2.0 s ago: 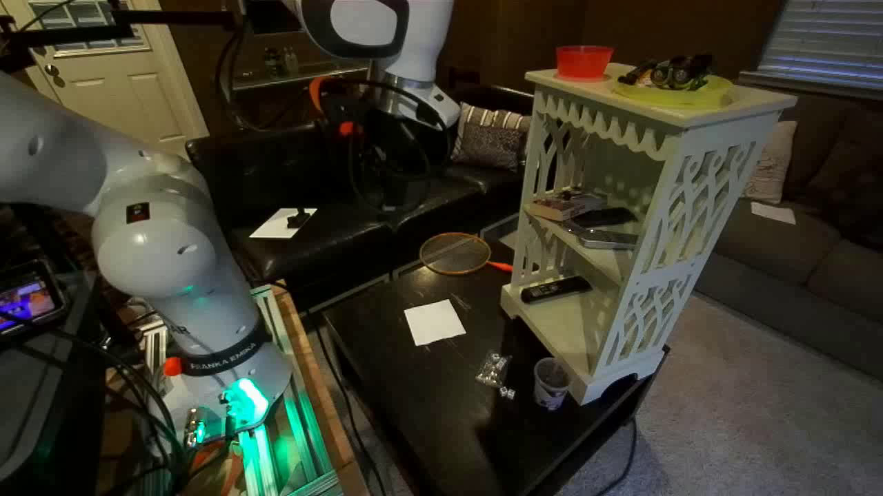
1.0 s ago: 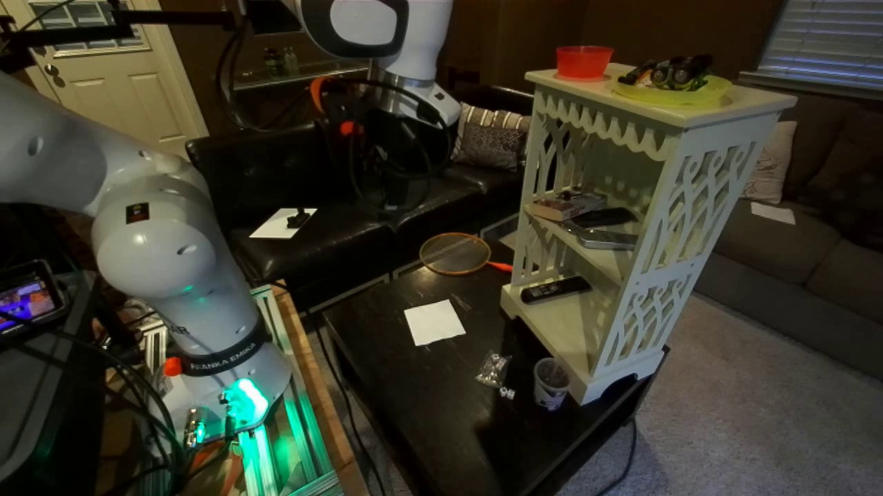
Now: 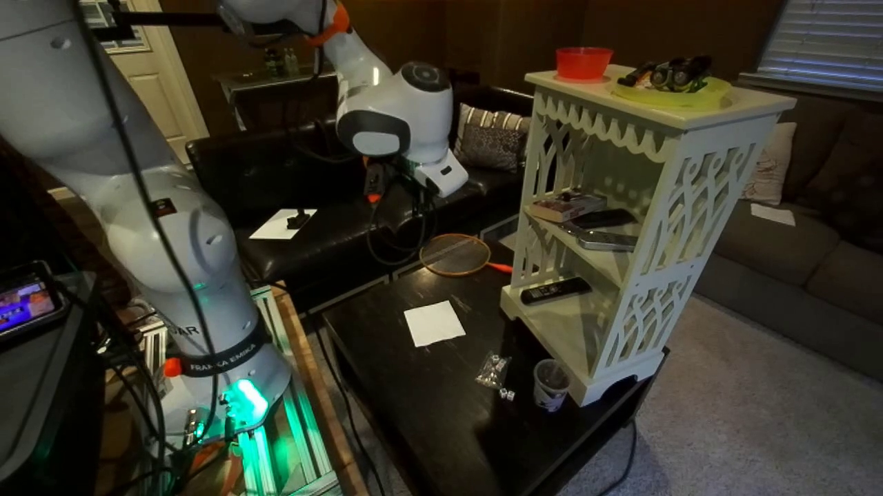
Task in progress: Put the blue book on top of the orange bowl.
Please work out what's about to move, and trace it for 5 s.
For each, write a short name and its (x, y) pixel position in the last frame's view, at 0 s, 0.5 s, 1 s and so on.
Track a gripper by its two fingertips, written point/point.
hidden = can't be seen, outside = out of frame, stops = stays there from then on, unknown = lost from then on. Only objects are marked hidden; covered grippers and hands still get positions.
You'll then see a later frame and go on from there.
gripper: (422, 235)/(423, 205) (431, 231)/(436, 199) (456, 212)/(469, 178) (496, 188)/(514, 153) (490, 203)/(508, 171) (493, 189)/(511, 156) (488, 189)/(508, 155) (502, 214)/(522, 178) (480, 260)/(501, 227) (484, 262)/(505, 229) (539, 247)/(551, 207)

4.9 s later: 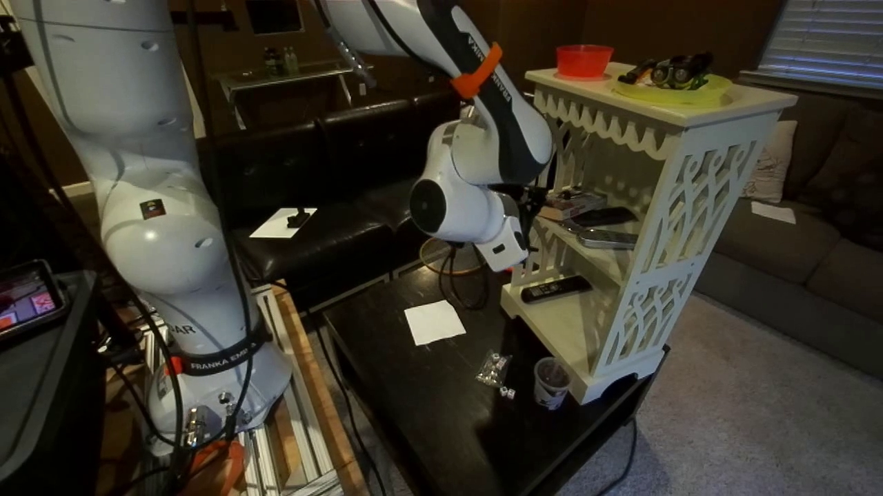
gripper: (535, 248)/(548, 208) (544, 249)/(555, 209) (537, 249)/(548, 210) (541, 252)/(553, 212) (575, 268)/(589, 225) (542, 267)/(555, 227) (527, 256)/(539, 218) (513, 247)/(522, 210) (534, 261)/(545, 222) (540, 273)/(552, 231) (531, 271)/(542, 229)

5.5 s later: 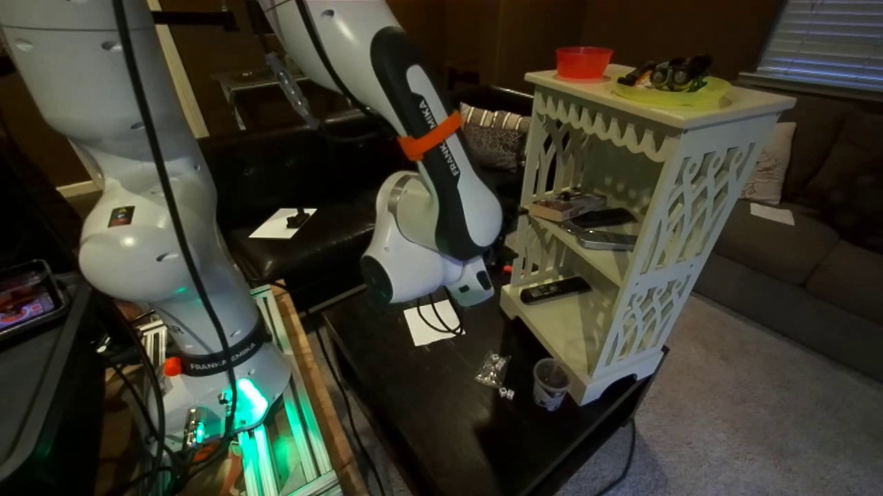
gripper: (514, 252)/(523, 212) (489, 224)/(496, 187) (486, 217)/(492, 180) (484, 216)/(490, 179) (484, 216)/(490, 179) (508, 227)/(516, 188) (523, 244)/(534, 204) (485, 219)/(497, 183) (474, 209)/(485, 174) (487, 194)/(497, 159) (513, 206)/(524, 172)

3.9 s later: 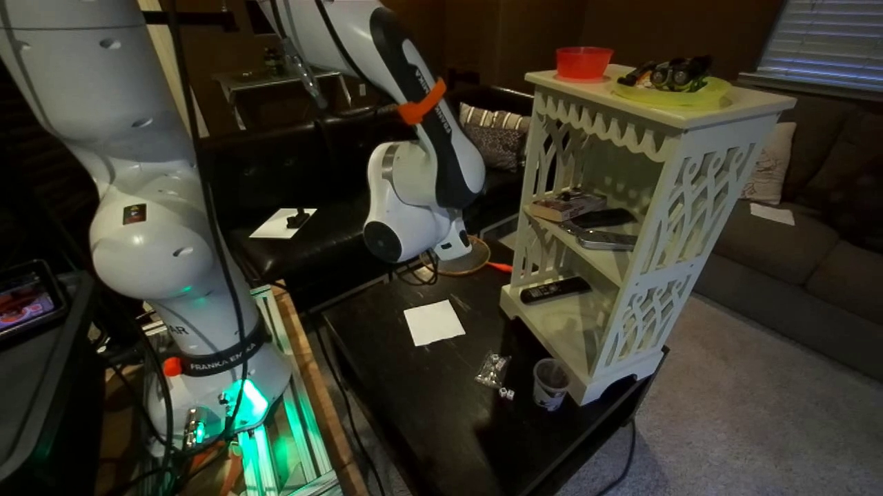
gripper: (474, 210)/(485, 175) (483, 195)/(493, 160) (509, 203)/(520, 169) (526, 214)/(538, 180) (541, 220)/(553, 186) (555, 223)/(566, 190) (559, 226)/(570, 193) (559, 222)/(569, 194) (558, 217)/(563, 206) (570, 211)/(575, 200) (549, 206)/(555, 195)

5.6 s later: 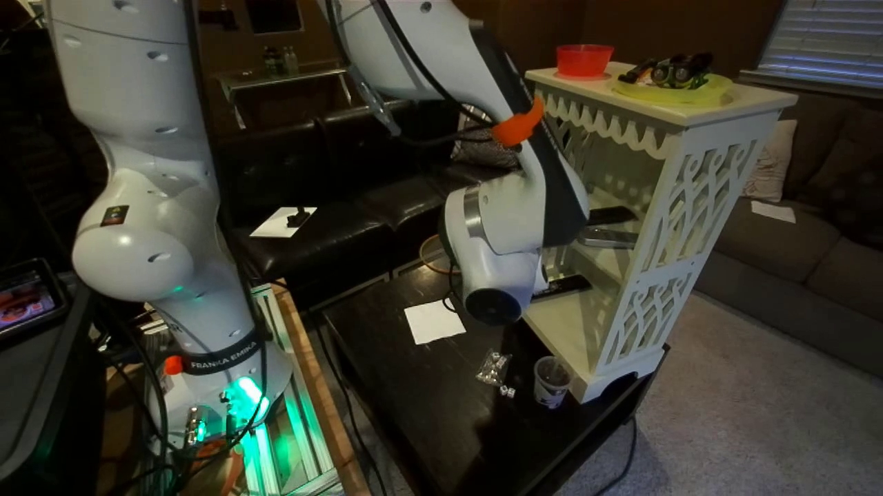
blue paperback book: hidden hidden (544, 40) (538, 26) (529, 8) (537, 2) (536, 1) (551, 27) (557, 40) hidden (595, 21)
gripper: (522, 211)/(528, 198) (518, 156)/(524, 141) (520, 77)/(526, 58) (533, 21)/(540, 0) (504, 10)/outside (513, 12)/outside (517, 4)/outside (529, 47)/(533, 30) (547, 32)/(551, 14) outside (563, 21)/(568, 2)

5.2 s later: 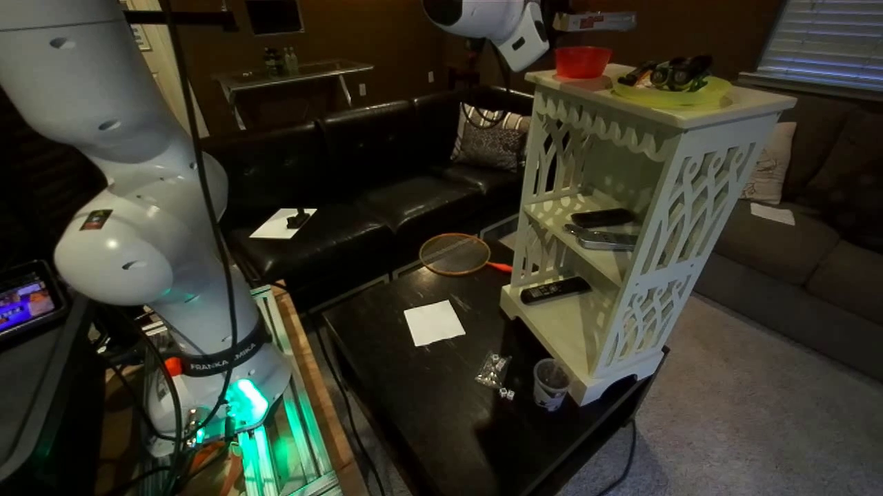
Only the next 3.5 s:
blue paperback book: (595, 21) (592, 26) (588, 26) (587, 35) (592, 38) (600, 38) stops
gripper: (567, 31)/(573, 13) (565, 37)/(571, 19) (562, 35)/(567, 17) (558, 45)/(563, 29) (577, 47)/(583, 30) (576, 46)/(582, 29) (573, 47)/(579, 31) (567, 61)/(581, 21)

